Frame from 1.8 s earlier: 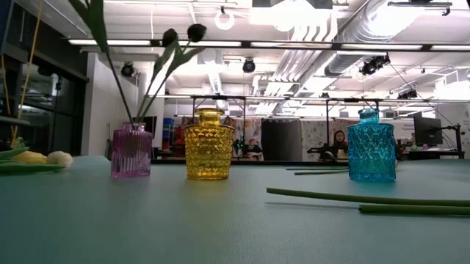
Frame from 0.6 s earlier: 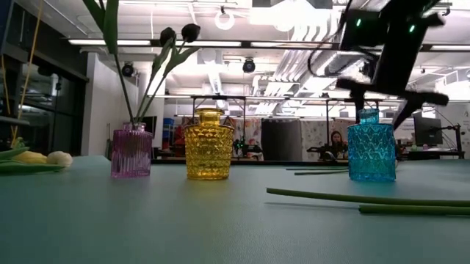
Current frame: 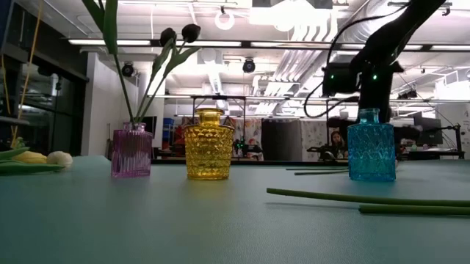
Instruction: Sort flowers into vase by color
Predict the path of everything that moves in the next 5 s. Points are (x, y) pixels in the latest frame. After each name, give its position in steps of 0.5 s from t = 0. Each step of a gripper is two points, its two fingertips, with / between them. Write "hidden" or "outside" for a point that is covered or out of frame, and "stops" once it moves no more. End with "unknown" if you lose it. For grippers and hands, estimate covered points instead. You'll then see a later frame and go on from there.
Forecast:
white tulip with short stem: (351, 170) (358, 169) hidden hidden (213, 51) (211, 62) (213, 73) (215, 85) (217, 92) stops
robot's right gripper: (354, 161)/(378, 167) (373, 173)/(379, 174) (300, 61)/(300, 61) outside (220, 3)/(220, 3) (212, 9)/(212, 9) (227, 6)/(235, 31) (311, 2)/(315, 47) outside outside outside

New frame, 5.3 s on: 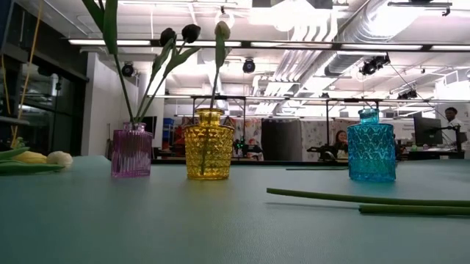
white tulip with green leaves: (369, 199) (357, 203) (346, 194) (334, 186) (323, 177) (328, 179) (337, 181) (331, 179) (328, 177) (331, 177) (337, 165)
yellow tulip: (415, 210) (415, 210) (395, 201) (375, 192) (355, 183) (359, 184) (372, 183) (367, 183) stops
robot's right gripper: outside outside outside outside (366, 150)/(397, 163) (353, 162)/(407, 179) (397, 179)/(449, 187) (381, 174)/(414, 180) (344, 153)/(371, 159) (346, 170)/(376, 175) (374, 186)/(408, 192)

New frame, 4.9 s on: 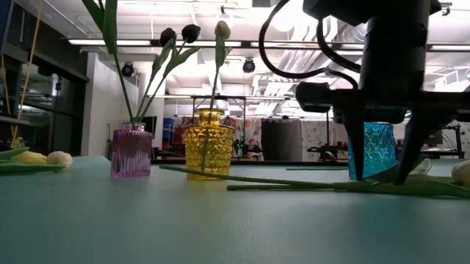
white tulip with green leaves: (338, 178) (335, 114) (332, 51) hidden (219, 29) (229, 44) (235, 51) (231, 59) (230, 65) (237, 69) (241, 73)
robot's right gripper: (367, 183)/(401, 188) (392, 194)/(395, 194) (348, 85)/(348, 85) outside outside (249, 0)/(249, 0) (247, 10)/(247, 10) (235, 17)/(235, 17) (227, 4)/(236, 18) outside/(268, 14) outside/(286, 0)

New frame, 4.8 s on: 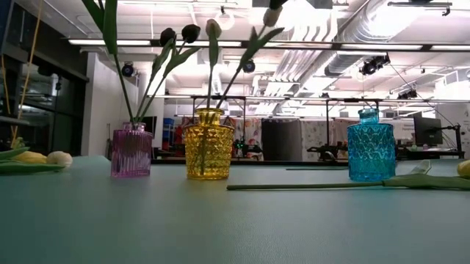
white tulip with green leaves: (37, 164) (37, 164) (37, 164) (37, 164) (37, 164) (37, 164) (41, 157) (51, 140) (59, 127) hidden hidden
yellow tulip: (23, 156) (23, 156) (23, 156) (23, 156) (23, 156) (23, 156) (25, 157) (30, 159) (34, 160) stops
robot's left gripper: outside outside (71, 15)/outside (17, 93)/(32, 82) outside outside outside outside outside (99, 1)/(99, 1) outside
robot's right gripper: outside/(275, 9) outside/(320, 14) (442, 72)/(411, 99) (413, 73)/(388, 105) (380, 81)/(363, 108) (363, 76)/(352, 106) (357, 77)/(350, 106) (348, 76)/(342, 105) (346, 77)/(342, 105) (324, 5)/(317, 56) outside

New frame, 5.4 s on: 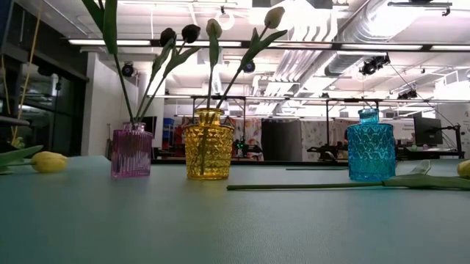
white tulip with green leaves: hidden hidden hidden hidden hidden hidden (203, 31) (212, 48) (215, 58) (216, 65) (202, 64)
robot's right gripper: outside outside outside outside outside outside outside outside (217, 5)/(217, 5) (213, 4)/(216, 12) outside/(224, 7)

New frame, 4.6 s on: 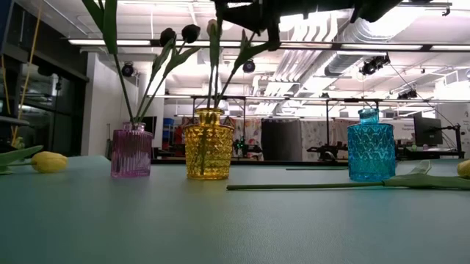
white tulip with green leaves: (217, 66) (198, 63) (193, 62) (191, 62) stops
yellow tulip: (366, 181) (366, 181) (367, 182) (369, 183) (371, 184) (366, 144) (360, 93) (355, 43) (363, 55) (360, 62) (352, 66)
robot's right gripper: (213, 0)/(217, 14) outside/(232, 7) outside (417, 123)/outside (401, 189)/outside (432, 197)/outside (450, 126)/(451, 126) outside (352, 12)/(352, 12) (350, 28)/(350, 28) (347, 14)/(361, 31)

